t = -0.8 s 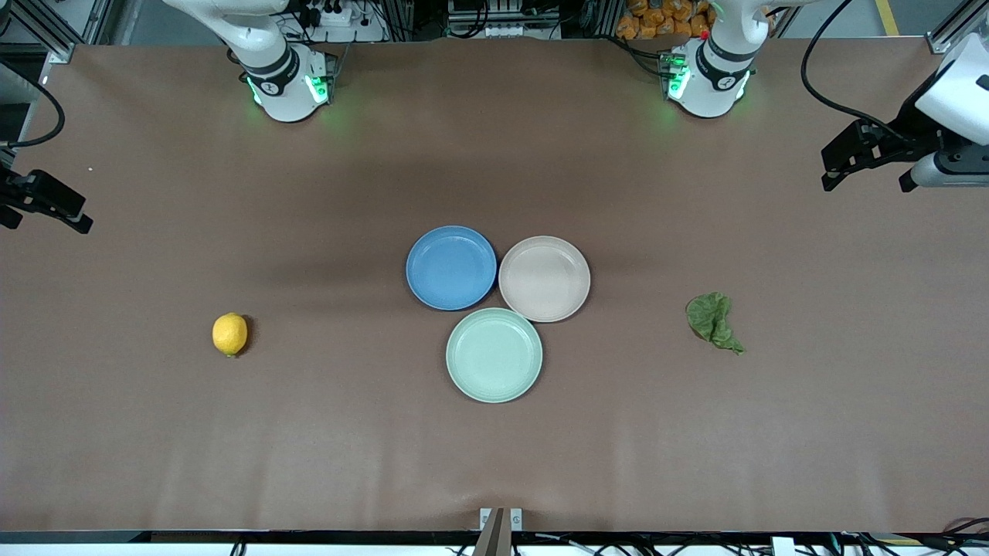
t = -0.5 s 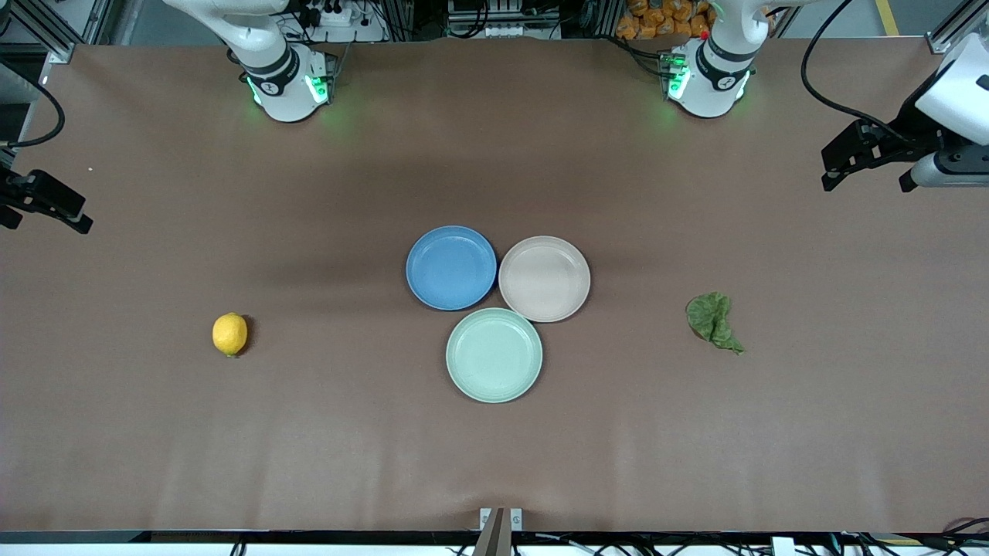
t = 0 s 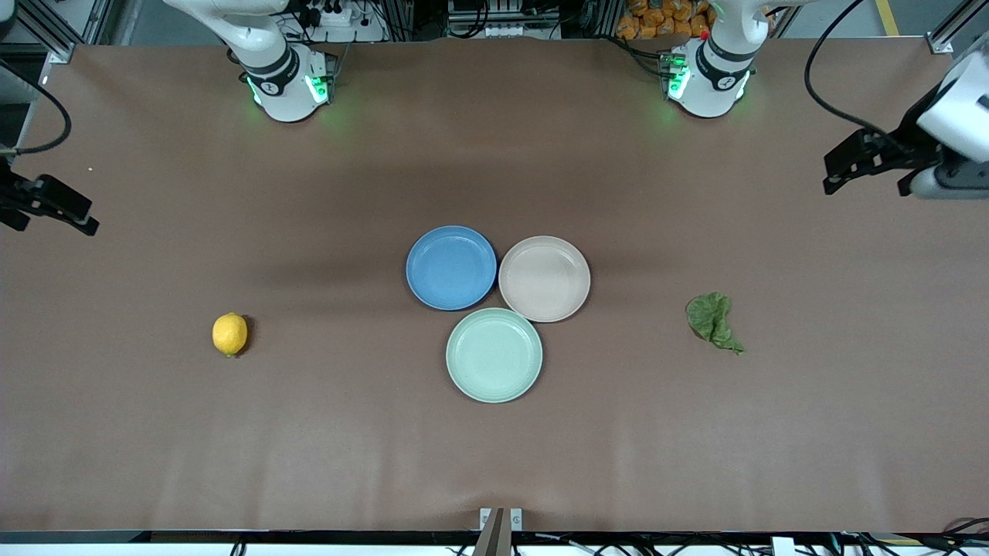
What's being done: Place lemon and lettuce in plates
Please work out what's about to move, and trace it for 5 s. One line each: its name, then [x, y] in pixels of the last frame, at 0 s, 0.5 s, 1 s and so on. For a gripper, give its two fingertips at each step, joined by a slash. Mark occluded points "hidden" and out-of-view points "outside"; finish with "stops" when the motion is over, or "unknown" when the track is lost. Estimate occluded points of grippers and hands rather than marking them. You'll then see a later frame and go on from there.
yellow lemon: [230, 334] [230, 334] [230, 334] [230, 334] [230, 334] [226, 335] [222, 336] [261, 324] [325, 304] [390, 284] [422, 275]
green lettuce leaf: [712, 321] [712, 321] [712, 321] [712, 321] [715, 326] [703, 324] [691, 322] [661, 313] [622, 299] [582, 286] [561, 279]
robot's left gripper: [828, 190]/[896, 191] [772, 243]/[827, 245] [735, 273]/[782, 277] [710, 308]/[750, 311] [708, 318]/[726, 320] [716, 323]/[717, 323] [695, 318]/[696, 318] [641, 289]/[642, 289] [595, 271]/[596, 271] [559, 259]/[560, 258] [540, 273]/[559, 267]
robot's right gripper: [30, 226]/[94, 230] [99, 286]/[152, 290] [166, 320]/[210, 324] [193, 333]/[233, 337] [216, 331]/[253, 334] [225, 333]/[250, 334] [217, 336]/[242, 338] [242, 326]/[269, 331] [306, 309]/[331, 317] [377, 277]/[401, 290] [425, 257]/[446, 273]

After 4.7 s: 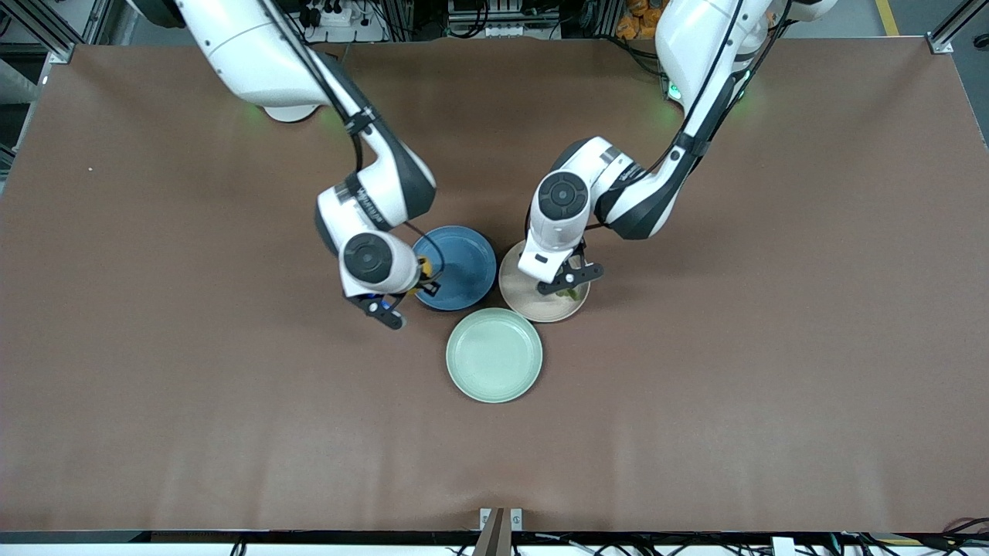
yellow lemon: [419, 275] [425, 275] [432, 276] stops
robot's left gripper: [547, 262]/[552, 261] [534, 286]/[566, 275] [571, 299]/[616, 284] [625, 283]/[677, 272] [708, 256]/[767, 248] [769, 231]/[832, 222] [791, 216]/[856, 208] [807, 213]/[872, 206] [811, 208]/[878, 202] [817, 204]/[884, 200] [818, 193]/[886, 191]
robot's right gripper: [403, 266]/[426, 281] [435, 253]/[456, 269] [424, 250]/[457, 274] [362, 279]/[399, 299] [258, 302]/[302, 316] [203, 316]/[246, 329] [221, 310]/[262, 321] [215, 269]/[260, 276] [158, 263]/[210, 268] [118, 233]/[176, 237] [54, 195]/[122, 195]

